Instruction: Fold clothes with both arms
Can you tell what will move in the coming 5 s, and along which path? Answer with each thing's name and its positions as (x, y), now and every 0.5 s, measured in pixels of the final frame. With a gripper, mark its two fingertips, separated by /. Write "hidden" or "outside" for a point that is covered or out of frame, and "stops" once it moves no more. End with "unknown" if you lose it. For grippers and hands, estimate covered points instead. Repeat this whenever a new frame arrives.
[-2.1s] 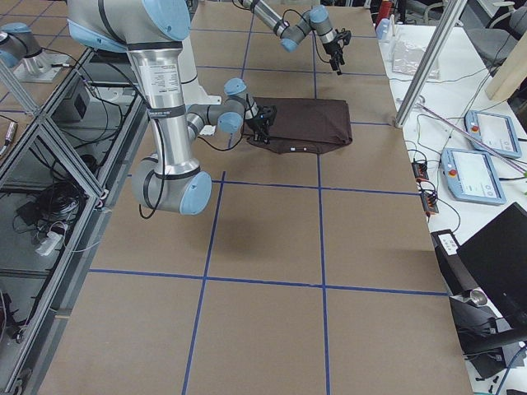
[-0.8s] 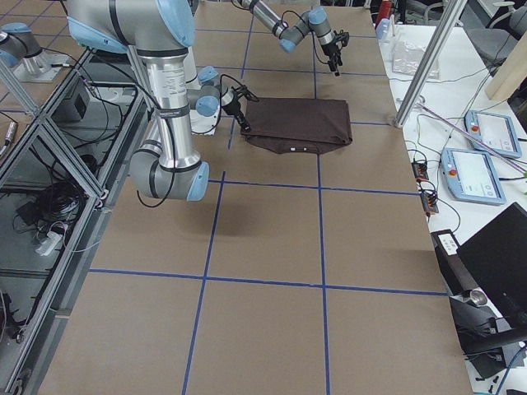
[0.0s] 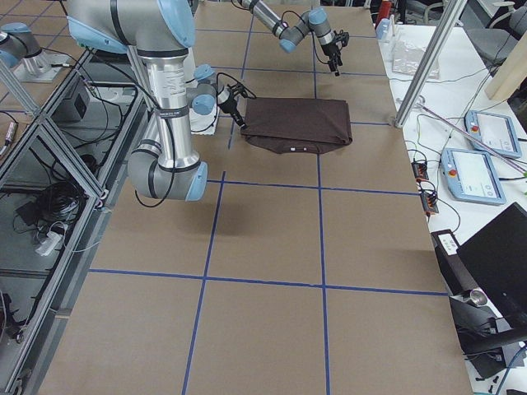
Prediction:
robot's left gripper: (340, 67)/(337, 76) (340, 67)/(337, 76) (340, 67)/(337, 76) (339, 67)/(336, 77) (339, 68)/(336, 77) (336, 69)/(333, 78) (300, 77)/(299, 81) (262, 88)/(264, 90) (246, 98)/(249, 99) stops
robot's right gripper: (243, 125)/(245, 128) (242, 125)/(244, 128) (245, 127)/(245, 127) (246, 134)/(246, 134) (242, 142)/(242, 142) (244, 124)/(243, 136) (259, 115)/(256, 133) (265, 115)/(261, 133) stops

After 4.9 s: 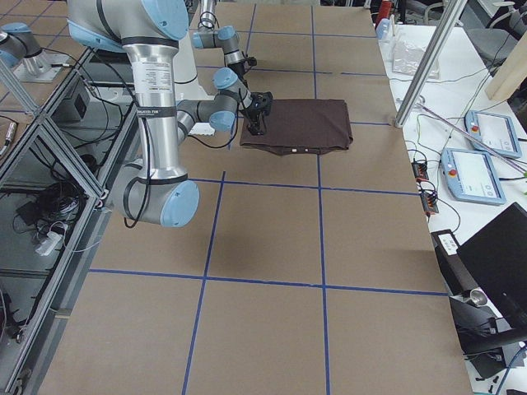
robot's right gripper: (266, 116)/(262, 134) (266, 116)/(262, 134) (266, 116)/(262, 134) (266, 116)/(262, 134) (267, 120)/(261, 137) (261, 124)/(253, 135) (257, 135)/(250, 144) (257, 137)/(252, 145) stops

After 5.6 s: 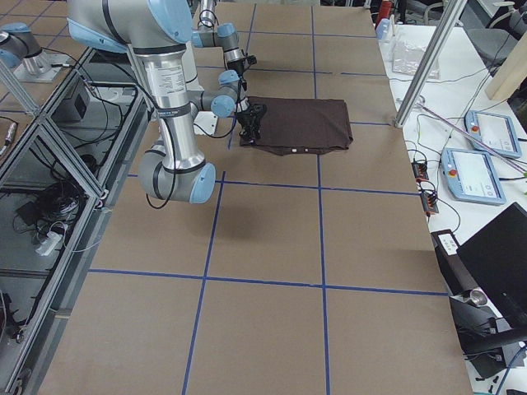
dark brown T-shirt: (296, 126) (296, 126) (297, 125) (297, 124) (285, 120) (272, 116) (270, 115) (282, 117) (293, 119) stops
robot's left gripper: (244, 101)/(245, 101) (245, 100)/(245, 100) (244, 100)/(245, 100) (243, 97)/(243, 97) (238, 78)/(238, 78) (234, 66)/(234, 66) (258, 68)/(258, 69) (298, 75)/(298, 75) (319, 89)/(319, 90) (321, 97)/(321, 97) (321, 88)/(322, 93)
robot's right gripper: (258, 139)/(254, 145) (258, 140)/(254, 146) (257, 142)/(257, 142) (260, 134)/(259, 134) (254, 118)/(254, 118) (245, 109)/(244, 109) (267, 107)/(267, 107) (293, 115)/(293, 115) (307, 129)/(307, 129) (309, 136)/(309, 137) (314, 125)/(310, 133)

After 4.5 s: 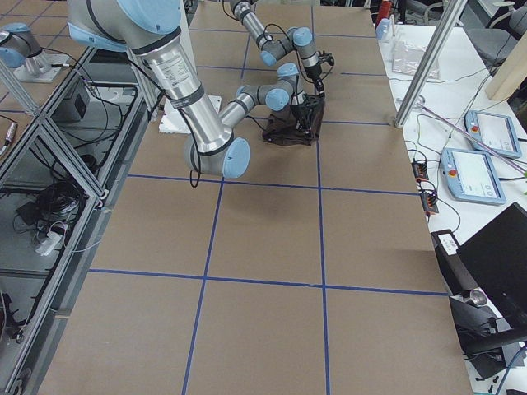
robot's left gripper: (321, 97)/(321, 97) (321, 89)/(322, 94) (321, 76)/(320, 84) stops
robot's right gripper: (309, 136)/(309, 136) (314, 127)/(310, 134) (308, 106)/(303, 119) (286, 102)/(285, 113) (280, 101)/(280, 111) (279, 110)/(279, 114) (276, 113)/(275, 118) (276, 116)/(276, 117) (287, 116)/(287, 116) (309, 118)/(309, 118) (323, 130)/(323, 130)

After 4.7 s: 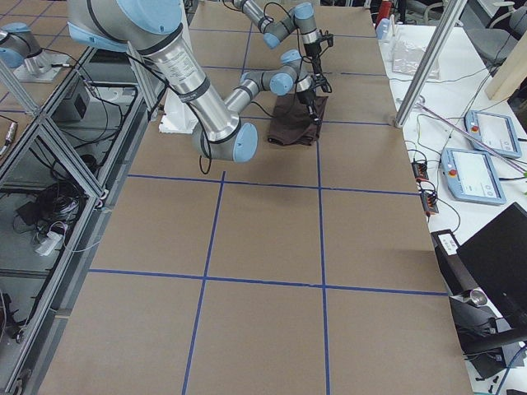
dark brown T-shirt: (296, 119) (298, 120) (300, 121) (301, 122) (301, 122) (301, 122) (304, 120) (307, 118) (311, 115) stops
robot's left gripper: (319, 74)/(319, 81) (319, 74)/(318, 81) (318, 75)/(318, 82) (318, 86)/(320, 93) (323, 96)/(326, 101) (318, 102)/(321, 107) (323, 103)/(325, 105) (330, 102)/(330, 103) (338, 93)/(338, 93) (337, 84)/(338, 89) (326, 59)/(322, 67)
robot's right gripper: (317, 123)/(317, 123) (325, 134)/(325, 134) (329, 129)/(329, 134) (336, 116)/(337, 129) (337, 118)/(338, 132) (336, 119)/(337, 133) (336, 120)/(337, 134) (335, 120)/(336, 134) (334, 121)/(335, 135) (333, 125)/(334, 139) (336, 145)/(340, 162)

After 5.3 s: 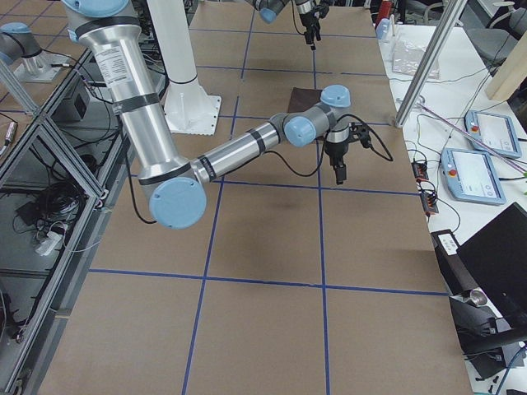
robot's left gripper: (317, 39)/(312, 47) (311, 1)/(303, 11) outside outside outside outside outside outside outside stops
robot's right gripper: (332, 170)/(339, 188) (308, 229)/(316, 253) (272, 264)/(276, 291) (261, 273)/(262, 302) (260, 275)/(260, 304) (261, 273)/(262, 302) (261, 270)/(262, 299) (261, 269)/(262, 298) (265, 264)/(267, 293) stops

